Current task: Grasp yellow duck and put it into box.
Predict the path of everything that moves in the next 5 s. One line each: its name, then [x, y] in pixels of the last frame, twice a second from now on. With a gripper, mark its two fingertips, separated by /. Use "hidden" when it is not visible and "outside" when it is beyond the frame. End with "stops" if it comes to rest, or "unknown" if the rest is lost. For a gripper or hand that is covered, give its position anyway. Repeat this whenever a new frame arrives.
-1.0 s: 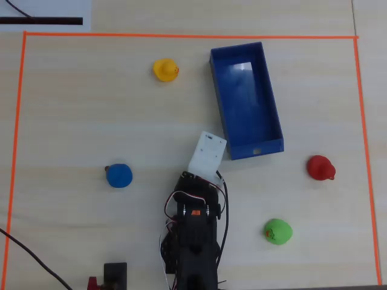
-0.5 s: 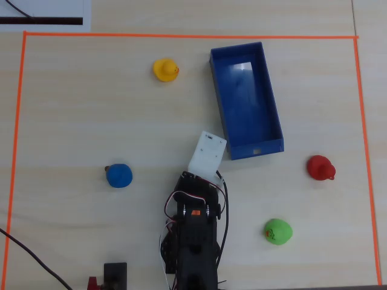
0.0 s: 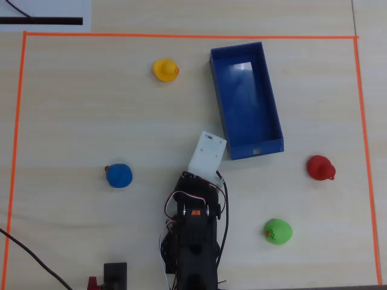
gripper: [194, 178]/[194, 178] [194, 178]/[194, 178] [192, 178]/[192, 178] [193, 140]/[185, 137] [184, 93]/[151, 96] [184, 78]/[152, 77] [184, 71]/[155, 68] [180, 71]/[151, 67] [176, 65]/[149, 61] [181, 55]/[154, 50] [180, 62]/[154, 58]

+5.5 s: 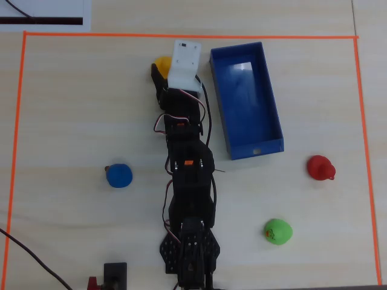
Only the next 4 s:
yellow rubber duck: [166, 68] [175, 64] [229, 59] [255, 87] [256, 100] [254, 108] stops
gripper: [177, 65]/[157, 62] [176, 63]/[173, 62] [245, 56]/[242, 54] [264, 89]/[261, 88] [269, 103]/[251, 95] [238, 84]/[238, 84] [180, 160]/[180, 160] [184, 176]/[184, 176] [186, 178]/[186, 178]

